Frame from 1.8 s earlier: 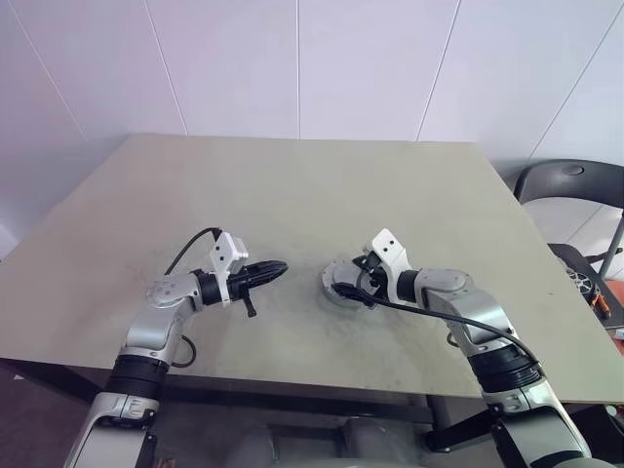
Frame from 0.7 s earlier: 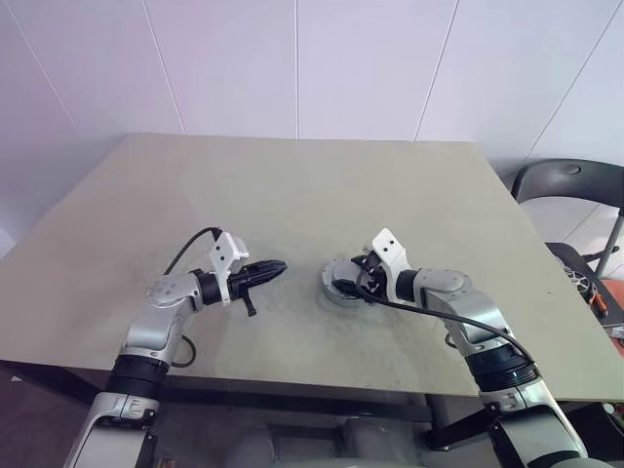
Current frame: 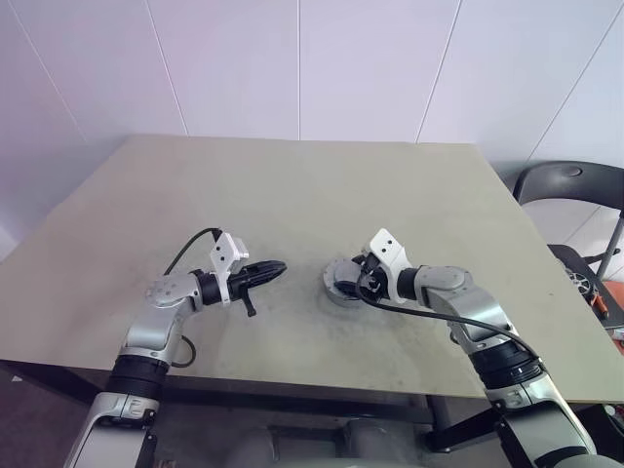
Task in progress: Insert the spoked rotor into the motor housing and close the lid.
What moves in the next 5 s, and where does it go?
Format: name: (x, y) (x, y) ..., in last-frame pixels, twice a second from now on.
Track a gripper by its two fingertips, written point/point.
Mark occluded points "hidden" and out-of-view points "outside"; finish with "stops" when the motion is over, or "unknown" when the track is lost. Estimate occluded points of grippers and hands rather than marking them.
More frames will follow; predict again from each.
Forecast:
round gray lid: (349, 277) (355, 278) (353, 280) (354, 280) (363, 278) (370, 281) (372, 285) (383, 286) (383, 287) (380, 288) (372, 286)
gray motor housing: (349, 284) (355, 285) (353, 286) (354, 288) (363, 289) (370, 290) (371, 291) (382, 292) (382, 293) (379, 294) (371, 292)
left gripper: (287, 267)/(285, 263) (286, 267)/(284, 264) (286, 267)/(284, 264) (287, 266)/(285, 263) (287, 267)/(285, 263) (288, 267)/(286, 263) (288, 267)/(286, 263) (288, 267)/(286, 263) (290, 262)/(288, 259) (306, 251)/(304, 248) (344, 262)/(342, 259)
right gripper: (334, 284)/(352, 259) (340, 284)/(358, 259) (339, 285)/(356, 262) (339, 286)/(357, 262) (349, 284)/(365, 260) (356, 288)/(371, 263) (359, 292)/(373, 265) (370, 293)/(383, 267) (370, 295)/(384, 268) (368, 295)/(382, 269) (359, 293)/(373, 268)

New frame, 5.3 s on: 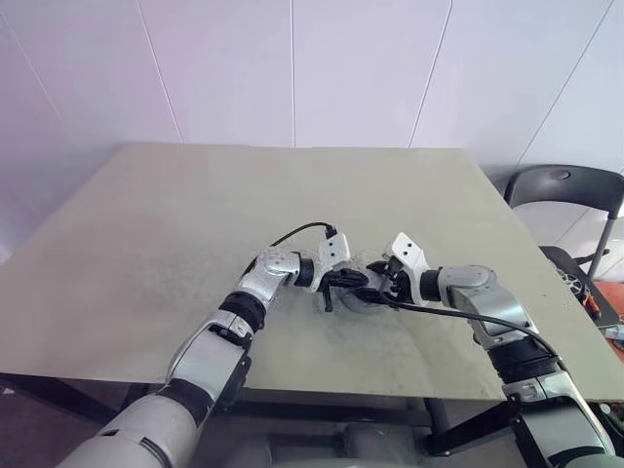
round gray lid: (367, 284) (370, 286) (375, 288) (380, 289) (373, 286) (362, 284) (355, 280) (349, 276) (350, 277) (347, 279) (341, 271)
gray motor housing: (366, 291) (369, 293) (374, 294) (379, 295) (372, 292) (362, 289) (355, 286) (349, 282) (350, 284) (347, 284) (342, 276)
left gripper: (369, 281)/(366, 278) (372, 282)/(369, 280) (375, 286)/(372, 283) (377, 291)/(374, 288) (373, 293)/(371, 290) (363, 284)/(360, 281) (349, 273)/(346, 270) (340, 267)/(337, 264) (341, 266)/(338, 263) (341, 267)/(338, 264) (323, 255)/(320, 254)
right gripper: (352, 292)/(366, 267) (354, 291)/(370, 268) (371, 292)/(392, 273) (401, 293)/(423, 286) (386, 285)/(398, 295) (372, 279)/(384, 302) (367, 279)/(376, 299) (368, 279)/(373, 291) (357, 286)/(364, 294) (353, 289)/(359, 296) (353, 278)/(358, 288)

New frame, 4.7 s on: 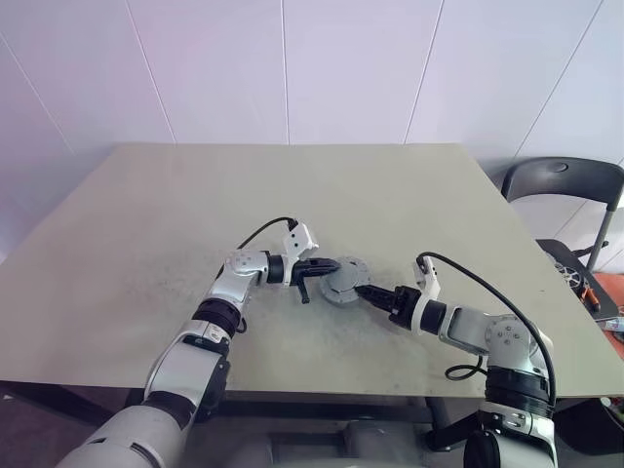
round gray lid: (344, 278) (339, 267) (334, 255) (319, 236) (303, 226) (292, 220) (286, 220) (280, 220) (282, 226) (223, 222) (194, 229)
gray motor housing: (345, 283) (340, 272) (334, 261) (319, 242) (303, 233) (292, 226) (286, 227) (280, 227) (282, 231) (224, 227) (195, 233)
left gripper: (341, 266)/(338, 263) (311, 248)/(308, 248) (280, 229)/(278, 233) (278, 224)/(276, 228) (279, 216)/(276, 221) (284, 215)/(279, 226) (286, 213)/(280, 228) (289, 211)/(281, 230) (290, 215)/(283, 232) (229, 211)/(223, 225) (197, 216)/(194, 230)
right gripper: (354, 288)/(359, 294) (352, 272)/(358, 283) (351, 255)/(357, 272) (337, 234)/(341, 253) (321, 223)/(325, 243) (311, 216)/(315, 237) (305, 216)/(309, 236) (299, 215)/(304, 235) (310, 205)/(313, 225) stops

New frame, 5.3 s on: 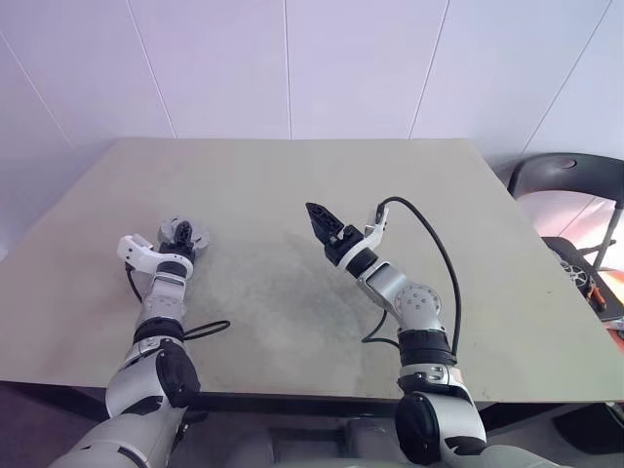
left gripper: (185, 221)/(183, 235) (190, 219)/(187, 233) (190, 219)/(187, 233) (191, 223)/(187, 239) (179, 224)/(171, 246) (139, 228)/(126, 246) (169, 187)/(133, 189) (226, 236)/(196, 216) (230, 219)/(199, 199) (232, 222)/(201, 202) (236, 225)/(206, 204)
right gripper: (306, 203)/(311, 219) (305, 204)/(310, 219) (304, 205)/(309, 220) (304, 205)/(309, 220) (304, 205)/(309, 221) (302, 210)/(310, 223) (303, 223)/(325, 221) (323, 224)/(350, 205) (321, 219)/(348, 198) (318, 219)/(345, 198) (315, 221)/(342, 200)

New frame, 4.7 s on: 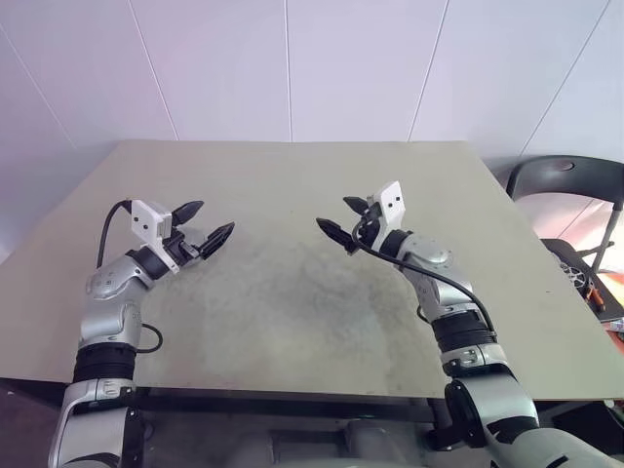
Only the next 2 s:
left gripper: (234, 222)/(204, 202) (237, 227)/(208, 206) (241, 230)/(213, 209) (245, 232)/(217, 210) (247, 233)/(218, 211)
right gripper: (316, 218)/(343, 198) (314, 223)/(341, 202) (314, 229)/(340, 207) stops

